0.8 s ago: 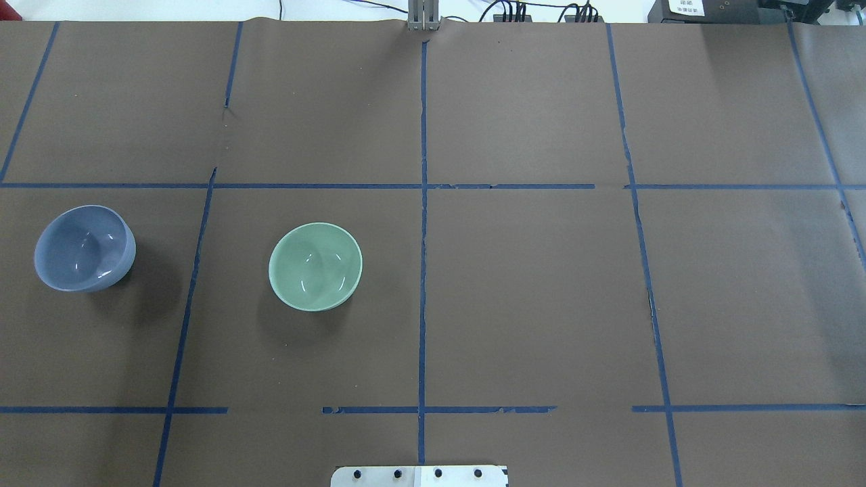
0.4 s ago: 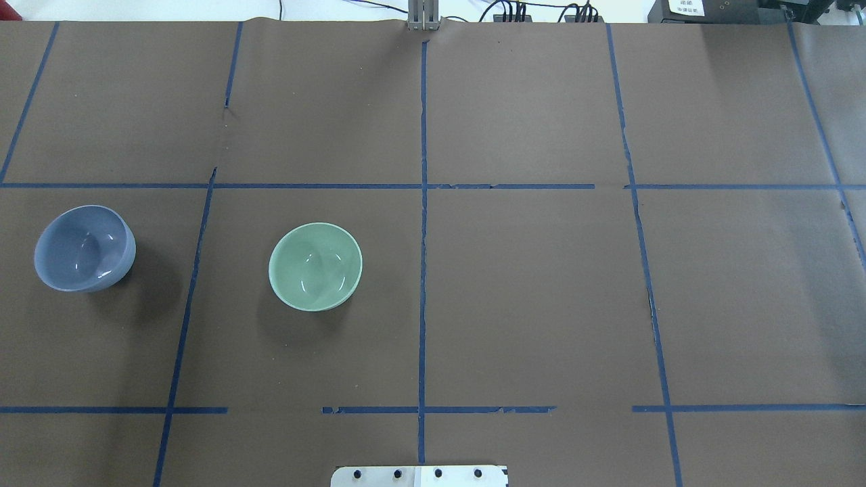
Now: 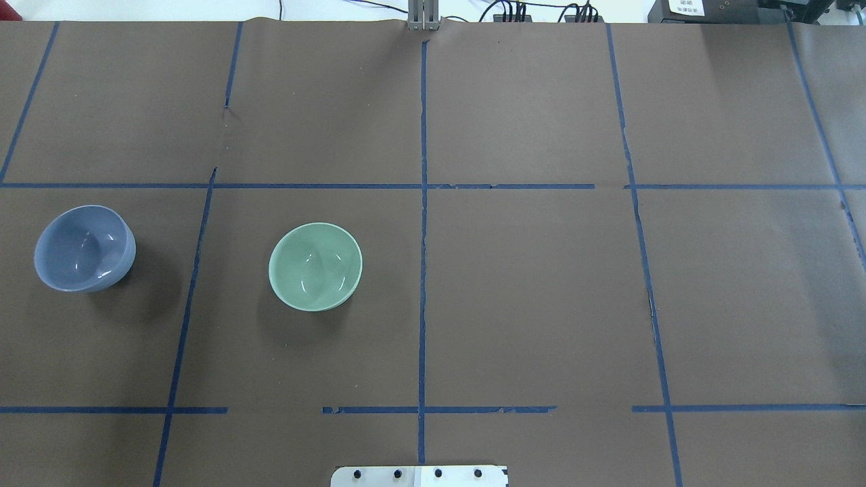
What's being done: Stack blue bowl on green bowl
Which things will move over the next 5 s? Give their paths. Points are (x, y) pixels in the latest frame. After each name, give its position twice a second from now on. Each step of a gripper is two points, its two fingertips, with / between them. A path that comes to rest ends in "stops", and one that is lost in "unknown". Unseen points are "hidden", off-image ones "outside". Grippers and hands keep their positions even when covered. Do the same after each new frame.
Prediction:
blue bowl: (85, 249) (85, 249) (85, 249) (85, 249) (85, 249) (92, 241) (138, 229) (235, 226) (303, 252) (320, 260) (320, 261)
robot's left gripper: outside outside outside/(5, 241) (6, 252)/(52, 248) (34, 254)/(55, 252) (44, 247)/(46, 247) (63, 231)/(65, 231) (198, 245)/(200, 244) (262, 276)/(265, 275) (274, 280)/(276, 279) (274, 279)/(278, 277)

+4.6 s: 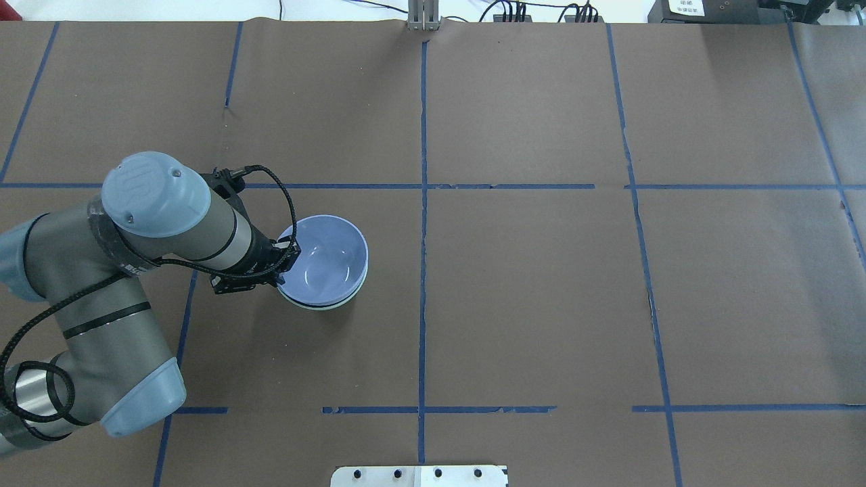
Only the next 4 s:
robot's left gripper: (276, 280)/(278, 279) (263, 281)/(285, 270) (215, 256)/(270, 236) (86, 178)/(145, 175) outside outside outside outside outside

